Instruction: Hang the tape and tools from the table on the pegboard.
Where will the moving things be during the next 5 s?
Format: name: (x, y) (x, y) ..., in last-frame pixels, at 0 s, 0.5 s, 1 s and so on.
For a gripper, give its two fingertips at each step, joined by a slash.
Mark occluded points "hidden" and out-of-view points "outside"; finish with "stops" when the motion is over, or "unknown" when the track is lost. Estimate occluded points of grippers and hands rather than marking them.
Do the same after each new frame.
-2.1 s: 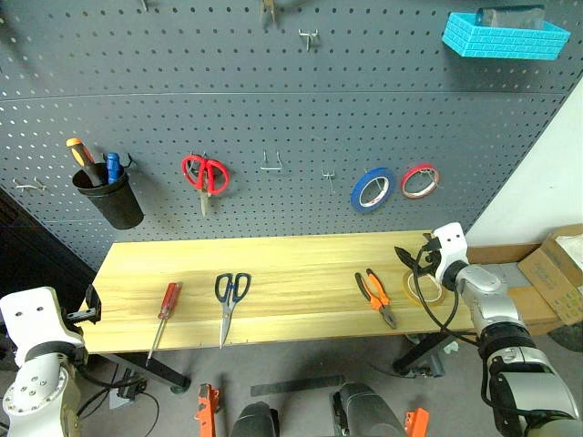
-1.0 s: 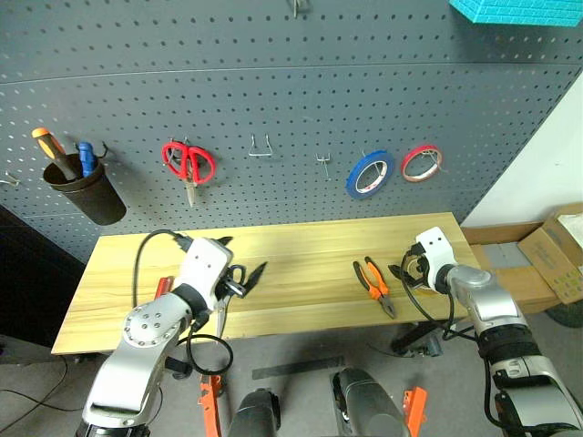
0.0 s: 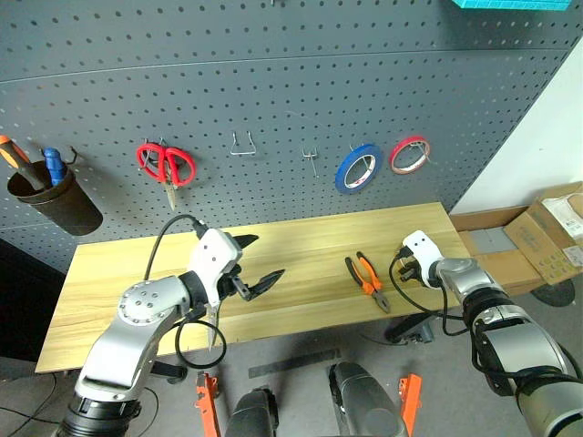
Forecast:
yellow tape roll: hidden hidden hidden (303, 163) (302, 162) (300, 161) (295, 161) (292, 163) (292, 165) (290, 168) (285, 169)
orange and black pliers: (368, 281) (368, 280) (367, 279) (368, 279) (365, 275) (361, 271) (354, 269) (348, 268) (349, 268) (347, 269) (338, 267)
blue-handled scissors: (217, 303) (215, 301) (213, 299) (212, 297) (210, 297) (207, 297) (204, 299) (202, 301) (203, 302) (200, 305) (197, 308)
red-handled screwdriver: hidden hidden hidden (138, 326) (136, 326) (133, 326) (130, 329) (128, 331) (128, 332) (127, 335) (125, 340)
left gripper: (259, 237)/(285, 269) (240, 234)/(269, 266) (229, 232)/(258, 262) (220, 230)/(250, 260) (226, 242)/(250, 277) (233, 254)/(250, 293) (229, 252)/(248, 288) (223, 251)/(245, 285) (220, 250)/(243, 284) (220, 244)/(243, 277) (212, 246)/(237, 277)
right gripper: (400, 271)/(412, 263) (367, 246)/(376, 238) (324, 215)/(330, 206) (289, 191)/(295, 182) (315, 230)/(330, 218) (341, 268)/(365, 253) (344, 276)/(364, 264) (343, 278)/(359, 269) (344, 279)/(359, 270) (342, 277)/(355, 270) (333, 274)/(346, 268)

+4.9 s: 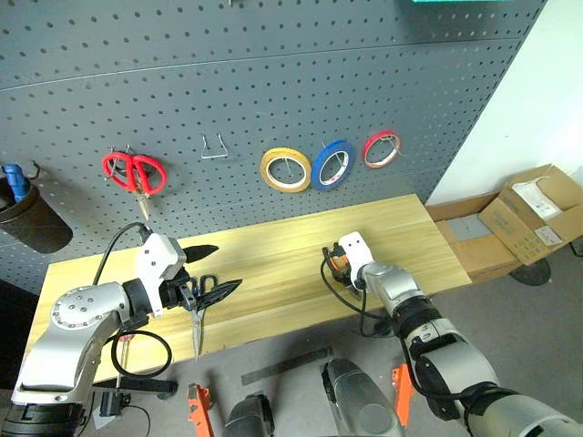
yellow tape roll: (285, 169) (283, 169) (286, 169) (298, 169) hidden (343, 163) (351, 152) (360, 150) stops
orange and black pliers: (343, 269) (319, 259) (264, 185) (196, 53) (224, 60) (217, 56) (207, 27) (197, 11) (234, 51) (269, 74) (289, 86)
blue-handled scissors: (198, 308) (196, 309) (197, 308) (203, 304) (216, 297) (229, 286) (232, 276) (235, 273) (236, 272) (238, 269) (239, 265)
red-handled screwdriver: (125, 340) (124, 341) (126, 339) (131, 332) (146, 316) (160, 301) (162, 288) (164, 284) (165, 281) (168, 277) (170, 273)
left gripper: (220, 248)/(243, 280) (179, 240)/(212, 265) (139, 239)/(179, 251) (129, 233)/(172, 243) (127, 218)/(174, 229) (111, 203)/(163, 212) (111, 199)/(164, 208) (110, 196)/(164, 205) (112, 191)/(167, 199) (122, 187)/(175, 196) (136, 192)/(187, 201)
right gripper: (338, 275)/(351, 269) (314, 268)/(327, 262) (259, 206)/(275, 200) (182, 76)/(208, 73) (214, 80)/(237, 79) (210, 78)/(232, 76) (199, 47)/(223, 41) (192, 32)/(215, 16) (231, 68)/(254, 43) (262, 94)/(293, 71) (265, 118)/(311, 99)

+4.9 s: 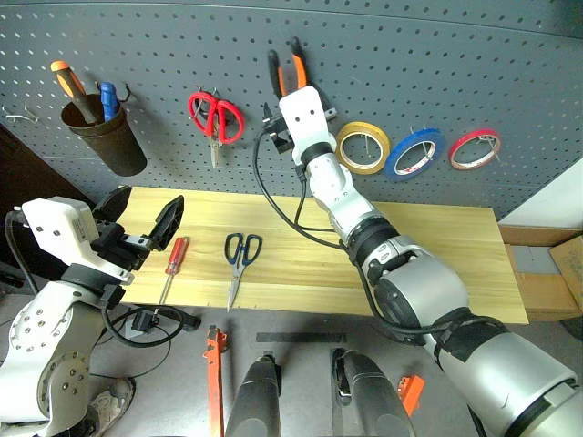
yellow tape roll: (362, 147) (352, 148) (346, 148) (337, 146) (332, 145) (333, 145) (334, 145) (335, 145) (333, 145) stops
orange and black pliers: (291, 86) (280, 89) (269, 91) (262, 89) (254, 88) (253, 88) (251, 87) (250, 86) (248, 86) (245, 86) (243, 82)
blue-handled scissors: (240, 265) (234, 268) (227, 269) (223, 268) (220, 264) (198, 220) (176, 176) (161, 151) (162, 150) (164, 148) (157, 146)
red-handled screwdriver: (171, 272) (167, 277) hidden hidden (148, 290) (147, 290) (145, 290) (145, 291) (143, 291) (142, 291) (127, 261)
left gripper: (130, 186)/(182, 195) (158, 218)/(204, 225) (184, 262)/(227, 266) (201, 267)/(229, 269) (215, 268)/(228, 268) (195, 232)/(207, 232) (174, 196)/(186, 196) (156, 184)/(171, 185) (132, 227)/(163, 229) (108, 271)/(156, 273) (106, 241)/(144, 242)
right gripper: (266, 103)/(314, 86) (261, 177)/(299, 147) (269, 250)/(292, 209) (271, 252)/(294, 212) (274, 254)/(297, 215) (273, 236)/(297, 192) (273, 218)/(297, 169) (272, 208)/(297, 158) (265, 224)/(291, 183) (258, 239)/(286, 208) (246, 230)/(276, 195)

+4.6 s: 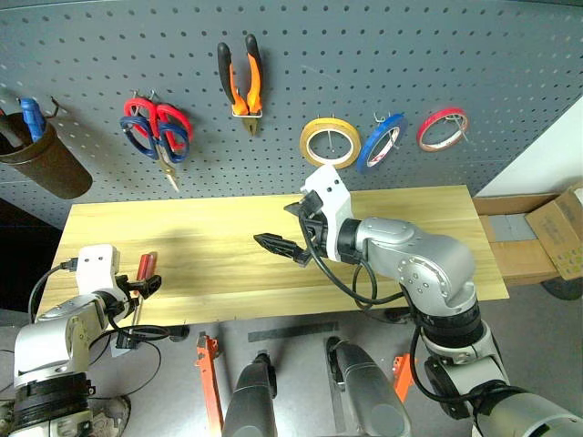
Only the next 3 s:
orange and black pliers: (243, 85) (243, 81) (243, 78) (243, 75) (246, 74) (249, 74) (253, 74)
blue-handled scissors: (158, 148) (157, 146) (155, 143) (150, 143) (152, 141) (161, 140) (169, 137)
red-handled screwdriver: (140, 292) (124, 253) (108, 213) (92, 157) hidden (14, 105) (10, 121)
left gripper: (113, 274)/(160, 277) (105, 233)/(140, 233) (96, 192)/(119, 190) (84, 131)/(98, 127) outside outside outside
right gripper: (253, 237)/(283, 208) (244, 228)/(274, 192) (234, 219)/(264, 177) (225, 197)/(255, 149) (210, 165)/(243, 121) (199, 153)/(235, 110) (208, 154)/(245, 113)

